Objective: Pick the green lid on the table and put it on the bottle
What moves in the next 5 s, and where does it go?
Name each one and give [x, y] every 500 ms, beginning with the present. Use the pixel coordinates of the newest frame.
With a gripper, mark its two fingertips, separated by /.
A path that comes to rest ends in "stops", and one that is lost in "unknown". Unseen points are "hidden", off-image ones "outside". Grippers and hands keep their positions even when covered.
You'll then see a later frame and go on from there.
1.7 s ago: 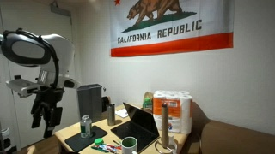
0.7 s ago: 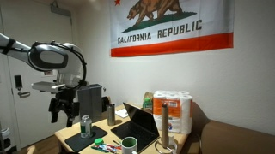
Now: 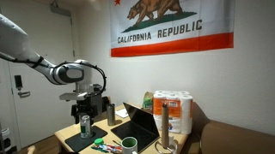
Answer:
green lid: [99, 142] [99, 142] [99, 142] [99, 142] [99, 142] [99, 142] [99, 142] [99, 139] [99, 134] [98, 129] [94, 118]
gripper: [91, 124]/[78, 124] [95, 129]/[82, 128] [93, 134]/[82, 133] [92, 136]/[82, 134] [95, 137]/[85, 135] [99, 138]/[88, 136] [102, 140]/[92, 138] [103, 142]/[95, 140] [103, 141]/[96, 140] [103, 132]/[97, 131] [99, 119]/[93, 119]

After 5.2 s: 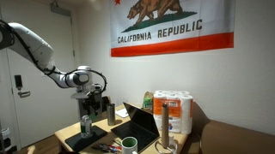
green lid: [91, 113] [87, 114] [83, 115] [83, 116] stops
gripper: [96, 115]/[90, 115] [89, 113]/[82, 113] [87, 114]/[80, 114] [87, 115]/[80, 116] [89, 115]/[82, 116] stops

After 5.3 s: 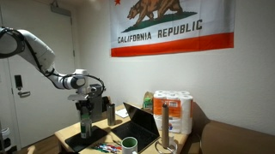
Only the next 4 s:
gripper: [90, 115]/[83, 115] [90, 115]/[83, 115] [88, 116]/[81, 115] [88, 116]/[81, 116] [88, 117]/[81, 116] [89, 117]/[81, 116] [90, 117]/[79, 117] [90, 114]/[80, 114] [90, 108]/[79, 108]

